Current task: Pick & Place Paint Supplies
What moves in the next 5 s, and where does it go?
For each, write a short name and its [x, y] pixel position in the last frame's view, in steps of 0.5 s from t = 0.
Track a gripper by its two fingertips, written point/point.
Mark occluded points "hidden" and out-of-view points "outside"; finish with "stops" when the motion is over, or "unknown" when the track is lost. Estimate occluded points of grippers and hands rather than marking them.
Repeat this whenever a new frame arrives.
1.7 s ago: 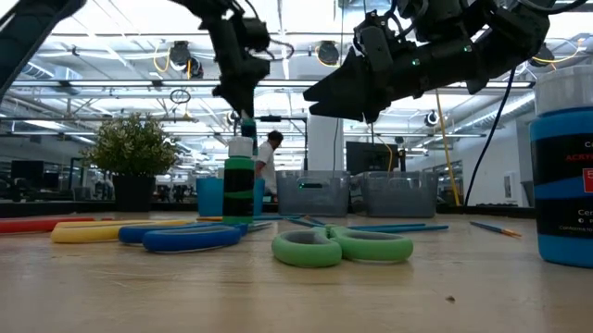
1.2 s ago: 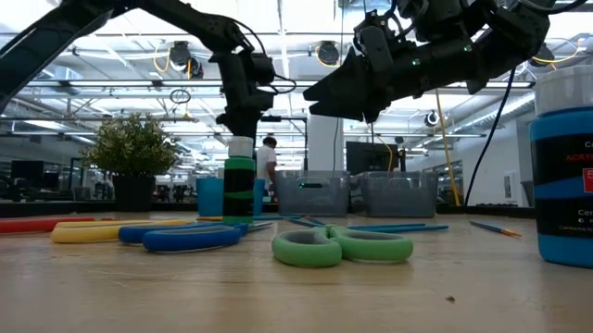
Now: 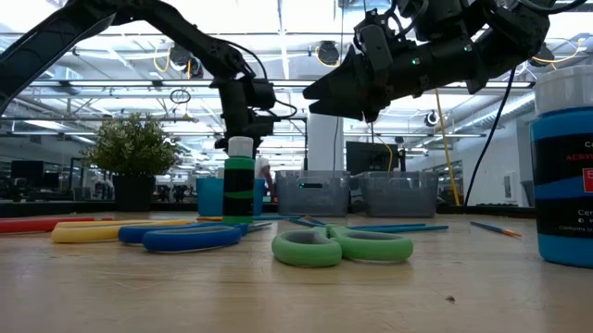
robot's left gripper: [246, 175]/[251, 174] [241, 176]/[254, 175] [242, 133]/[258, 128] [243, 69]/[248, 49] [209, 104]/[212, 85] [186, 88]/[176, 60] stops
robot's right gripper: [306, 97]/[311, 110] [306, 97]/[311, 110] [307, 101]/[312, 113] [308, 105]/[313, 116] [309, 105]/[313, 116] [384, 76]/[375, 97] [561, 42]/[513, 90] outside outside/[570, 146] outside/[578, 169] outside/[584, 228]

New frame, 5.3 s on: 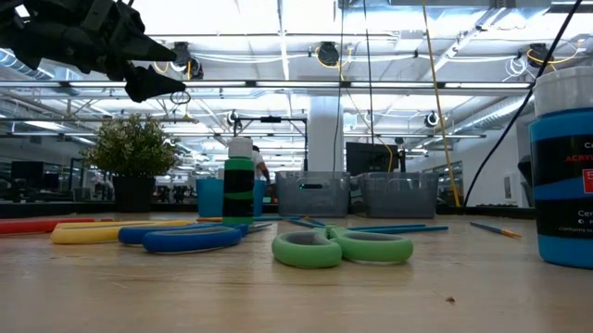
blue paint bottle: [566, 169] [566, 169] [566, 169] [566, 169] [566, 169] [566, 169] [566, 169] [566, 169] [516, 144] [447, 109] [395, 95]
robot's left gripper: [187, 87]/[177, 57] [187, 87]/[177, 57] [187, 87]/[177, 57] [187, 87]/[177, 57] [187, 87]/[177, 57] [187, 87]/[177, 57] [187, 87]/[177, 57] [187, 87]/[177, 57] [187, 87]/[177, 57] [187, 87]/[177, 57] [193, 40]/[183, 14]
robot's right gripper: outside/[582, 245] outside/[581, 253] outside/[576, 240] outside/[570, 239] outside/[554, 266] outside/[535, 272] outside/[501, 247] outside/[514, 259] [591, 280]/[527, 263] [495, 160]/[461, 166] [370, 122]/[366, 132]

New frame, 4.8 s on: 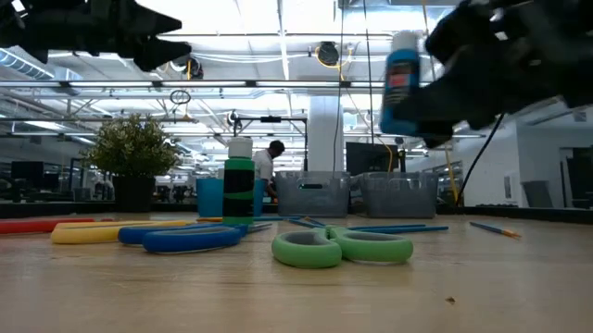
blue paint bottle: [401, 86] [382, 113] [369, 127] [366, 120] [365, 117] [365, 117] [363, 114] [363, 114] [363, 114] [363, 114] [346, 95]
robot's left gripper: [193, 48]/[183, 23] [198, 28]/outside [205, 32]/outside [257, 71]/[260, 33] [350, 66]/[361, 32] [353, 88]/[370, 66] [362, 93]/[378, 69] [363, 95]/[379, 73] [367, 90]/[375, 78] [368, 88]/[373, 81] [368, 82]/[373, 76]
robot's right gripper: [388, 118]/[381, 128] [362, 151]/[361, 158] [360, 154]/[358, 157] [359, 152]/[357, 154] [356, 148]/[355, 149] [357, 148]/[355, 149] [354, 145]/[353, 146] stops

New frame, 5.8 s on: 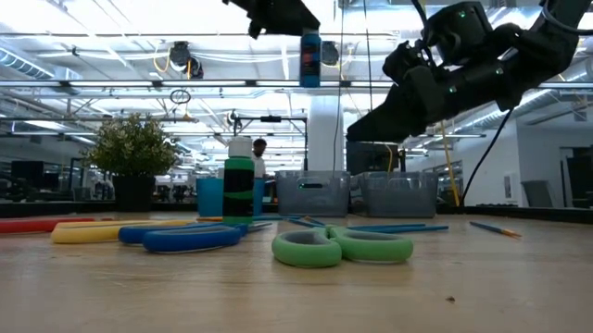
blue paint bottle: [310, 57] [282, 78] [254, 114] [225, 147] [215, 161] [209, 175] [213, 188] stops
robot's left gripper: [313, 31]/[318, 25] [281, 60]/[287, 56] [247, 96]/[254, 92] [223, 129]/[231, 126] [211, 143]/[218, 141] [211, 153]/[219, 151] [217, 167]/[225, 166] [215, 169]/[224, 168] [215, 171]/[223, 170] [213, 171]/[225, 170] [214, 164]/[228, 162]

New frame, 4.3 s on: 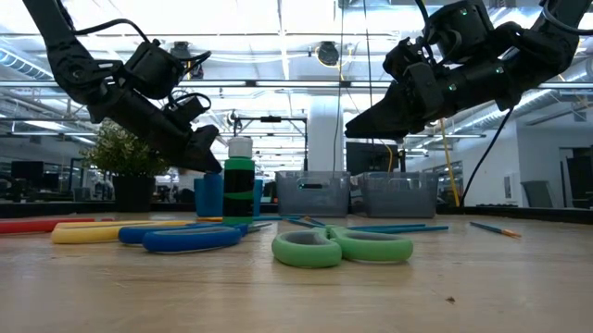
robot's left gripper: [214, 170]/[224, 170] [212, 170]/[226, 169] [220, 152]/[232, 147] [226, 131]/[236, 122] [238, 82]/[239, 63] [240, 46]/[232, 22] [230, 13]/outside [227, 3]/outside [245, 33]/[234, 1] [251, 50]/[242, 8] [255, 93]/[247, 66]

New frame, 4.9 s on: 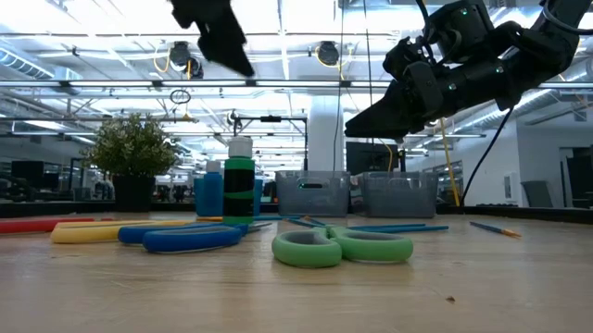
green paint bottle: [239, 183] [239, 183] [239, 183] [239, 183] [239, 183] [239, 183] [240, 183] [240, 183] [240, 183] [243, 180] [251, 168]
robot's left gripper: [254, 79]/[246, 48] [257, 128]/[252, 117] [253, 143]/[249, 136] [248, 155]/[243, 150] [248, 154]/[242, 151] [249, 154]/[241, 151] [248, 154]/[241, 151] [246, 154]/[243, 152] [246, 154]/[242, 152] [247, 152]/[244, 151] [255, 126]/[254, 122]

